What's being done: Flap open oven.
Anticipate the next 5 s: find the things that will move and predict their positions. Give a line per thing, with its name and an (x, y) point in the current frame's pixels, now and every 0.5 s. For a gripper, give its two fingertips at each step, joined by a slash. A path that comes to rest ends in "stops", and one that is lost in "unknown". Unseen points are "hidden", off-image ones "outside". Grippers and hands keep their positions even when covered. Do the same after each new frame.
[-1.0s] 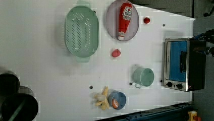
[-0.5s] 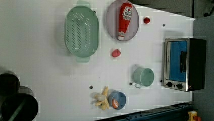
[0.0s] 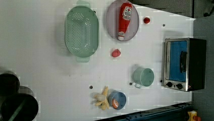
blue oven door: (177, 62) (177, 62) (177, 62) (177, 62) (177, 62) (177, 62) (177, 62) (177, 62) (176, 61) (170, 61) (163, 60)
robot gripper: outside (198, 79)/(200, 78) (195, 74)/(197, 73) (192, 69)/(194, 69) (189, 64)/(191, 65) (186, 64)/(186, 64) (184, 63)/(183, 63) (185, 63)/(183, 63) (180, 62)/(178, 62) (167, 61)/(165, 61) (154, 62)/(153, 62)

